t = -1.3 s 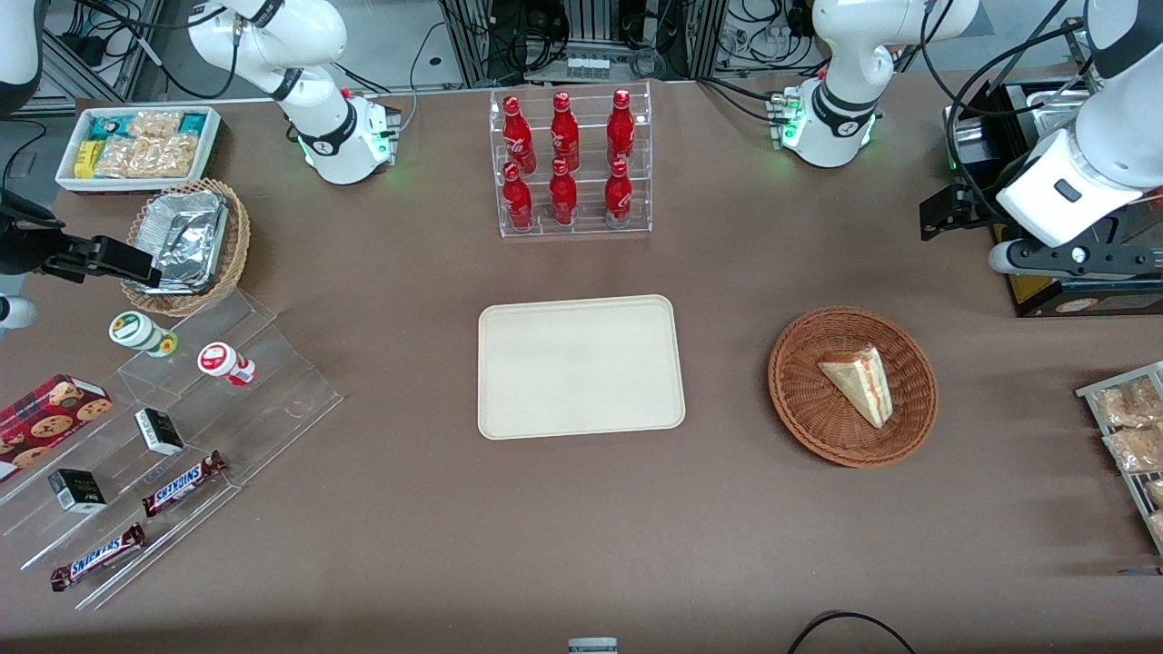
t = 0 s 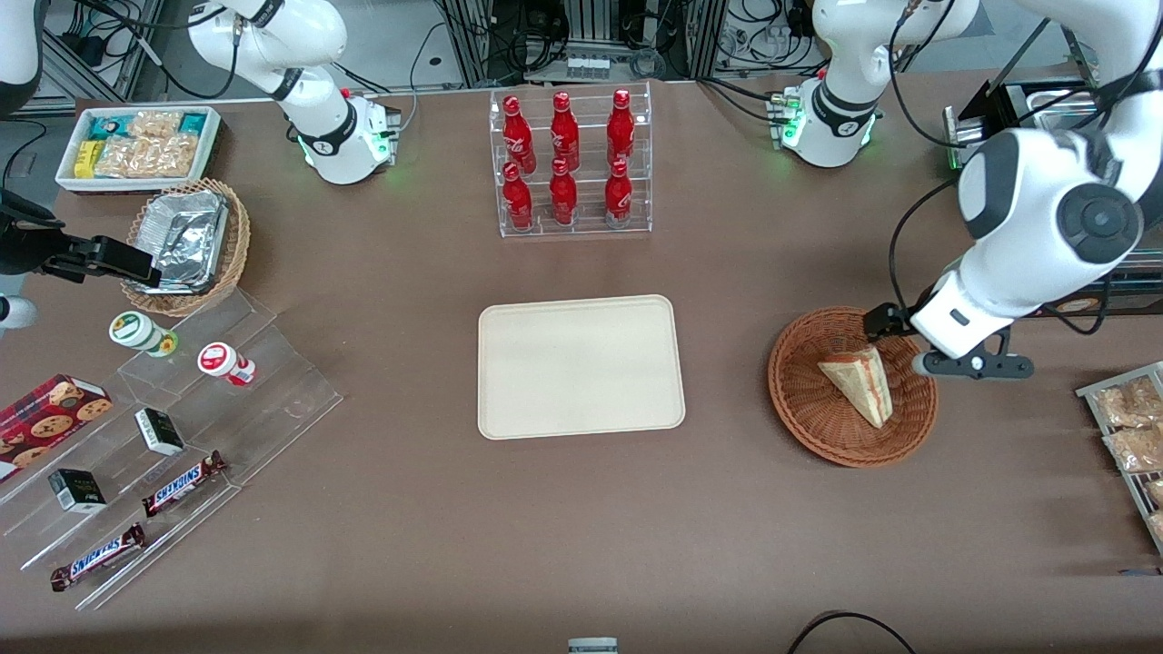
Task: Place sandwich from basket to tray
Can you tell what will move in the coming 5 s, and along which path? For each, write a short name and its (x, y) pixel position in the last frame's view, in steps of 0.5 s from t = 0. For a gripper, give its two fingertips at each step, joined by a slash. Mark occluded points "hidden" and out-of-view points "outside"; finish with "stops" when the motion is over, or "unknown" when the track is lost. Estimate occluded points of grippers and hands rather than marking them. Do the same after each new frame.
wrapped triangular sandwich: (860, 383) (860, 383) (860, 383) (860, 383) (860, 383) (860, 383) (840, 382) (794, 379) (682, 376) (591, 370) (578, 367)
gripper: (872, 338)/(933, 340) (871, 359)/(925, 358) (876, 381)/(916, 352) (865, 386)/(901, 355) (848, 391)/(882, 360) (844, 385)/(872, 359) (846, 375)/(859, 364) (786, 361)/(796, 357) (667, 354)/(677, 352) (584, 352)/(593, 350) (570, 350)/(579, 348)

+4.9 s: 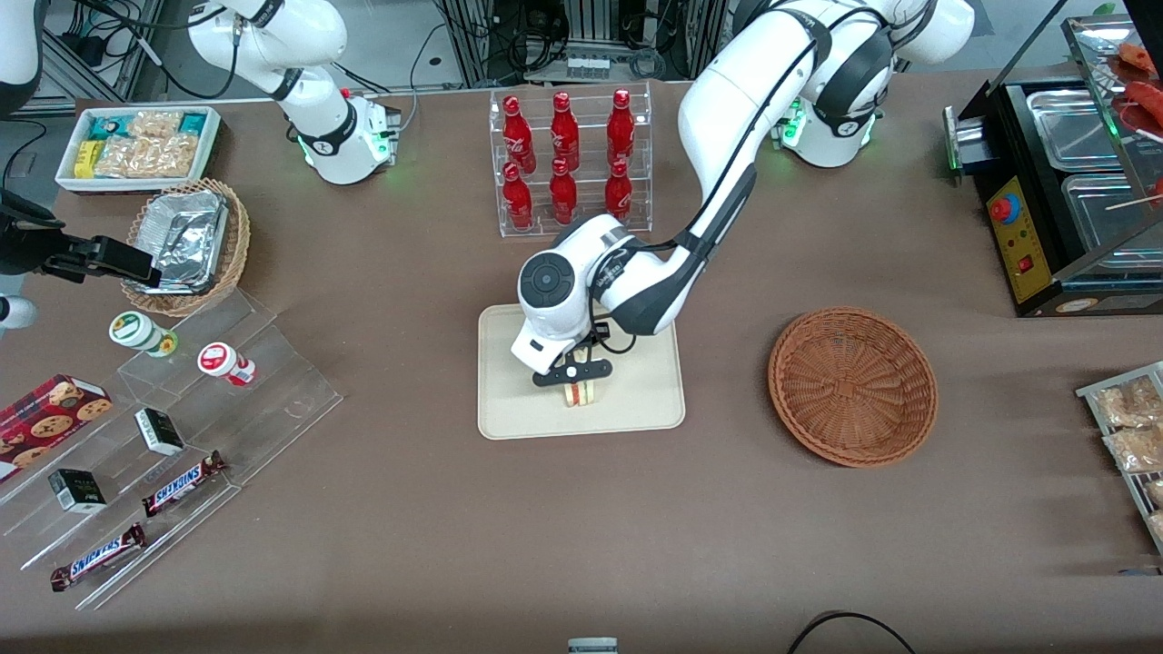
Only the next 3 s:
gripper: (571, 350)/(580, 348) (572, 350)/(581, 348) (555, 357)/(587, 348) (552, 346)/(606, 335) (646, 352)/(705, 348) (792, 329)/(857, 336) (875, 287)/(944, 290)

